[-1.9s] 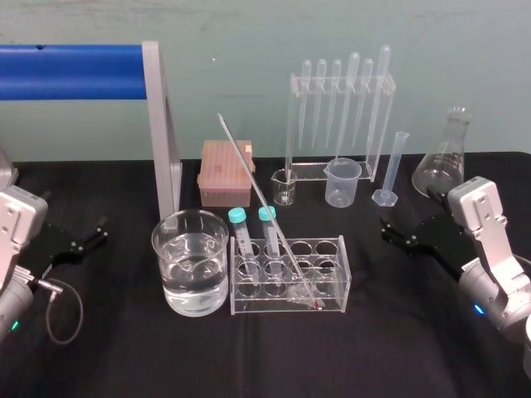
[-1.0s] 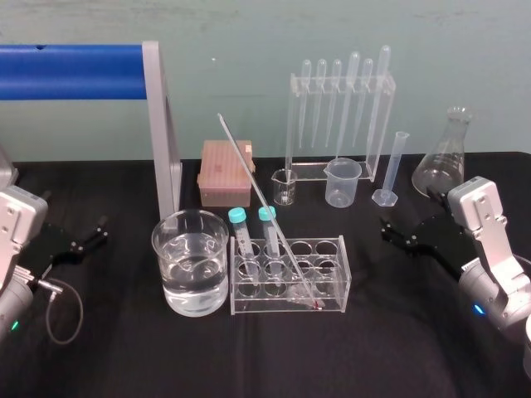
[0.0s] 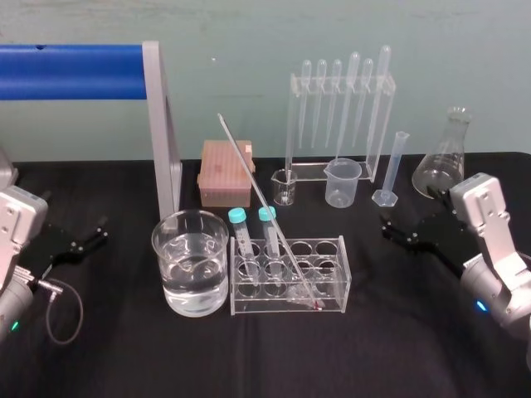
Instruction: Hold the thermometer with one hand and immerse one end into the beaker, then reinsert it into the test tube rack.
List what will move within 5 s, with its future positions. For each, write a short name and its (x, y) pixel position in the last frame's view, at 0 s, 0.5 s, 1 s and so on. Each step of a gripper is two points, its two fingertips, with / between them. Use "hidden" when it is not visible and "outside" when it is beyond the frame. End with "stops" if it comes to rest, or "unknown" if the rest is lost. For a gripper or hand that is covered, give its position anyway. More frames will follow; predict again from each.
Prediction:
glass thermometer: (269, 211) (269, 211) (269, 211) (269, 211) (269, 211) (269, 211) (269, 211) (268, 211) (267, 194) (284, 128) (258, 37)
robot's right gripper: (382, 210)/(426, 186) (344, 159)/(382, 139) (256, 184)/(286, 156) (216, 177)/(248, 151) (212, 174)/(244, 147) (211, 176)/(243, 148) (217, 170)/(236, 153) (226, 164)/(232, 159) (231, 153)/(233, 151) (265, 81)/(268, 79) outside

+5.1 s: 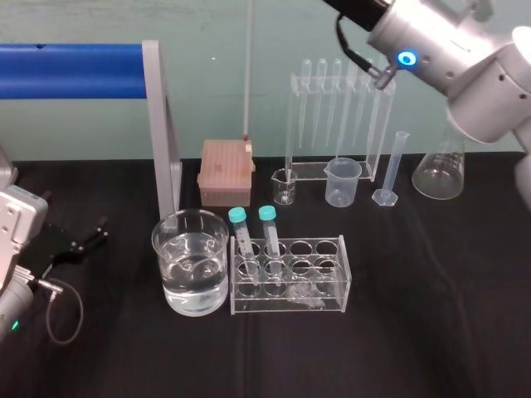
glass thermometer: (250, 18) (173, 72) (168, 135) (174, 177) (176, 189) (176, 191) (177, 192) (177, 194) stops
robot's right gripper: outside outside (139, 81)/(141, 78) (144, 129)/(145, 126) (145, 137)/(147, 135) (145, 139)/(147, 136) (145, 141)/(147, 138) (146, 143)/(148, 140) stops

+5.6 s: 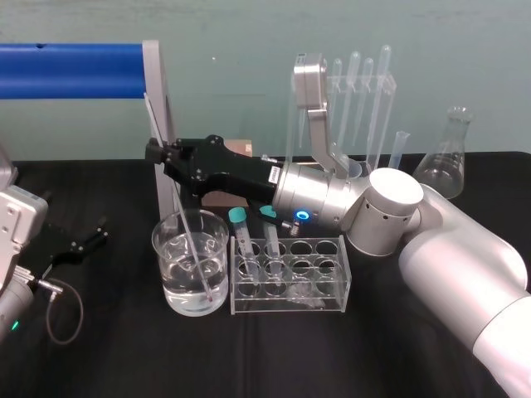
glass thermometer: (178, 197) (177, 198) (177, 199) (178, 199) (180, 197) (179, 197) (178, 197) (193, 113) (282, 46) (303, 119) (293, 161)
robot's right gripper: (146, 147)/(148, 145) (144, 149)/(146, 147) (144, 150)/(146, 148) (146, 149)/(148, 147) (148, 147)/(150, 145) (147, 147)/(149, 145) (147, 148)/(148, 145) (157, 16)/(160, 13) outside (298, 78)/(300, 76) (274, 105)/(277, 103)

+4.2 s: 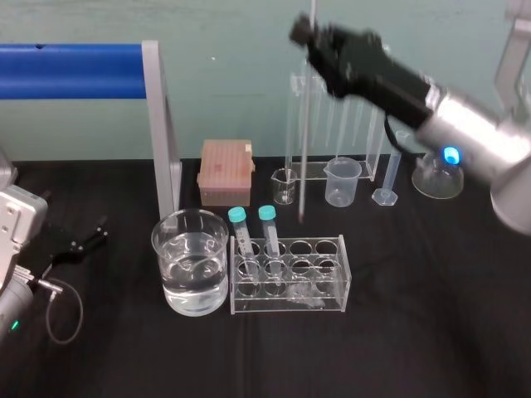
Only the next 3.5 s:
glass thermometer: (309, 94) (299, 136) (288, 177) (284, 200) (285, 205) (281, 206) (275, 208) (270, 210)
robot's right gripper: (294, 25)/(297, 23) (290, 88)/(292, 85) (266, 126)/(268, 124) (256, 152)/(259, 150) (256, 152)/(258, 149) (248, 155)/(259, 145) (248, 148)/(273, 126) (377, 118)/(422, 107)

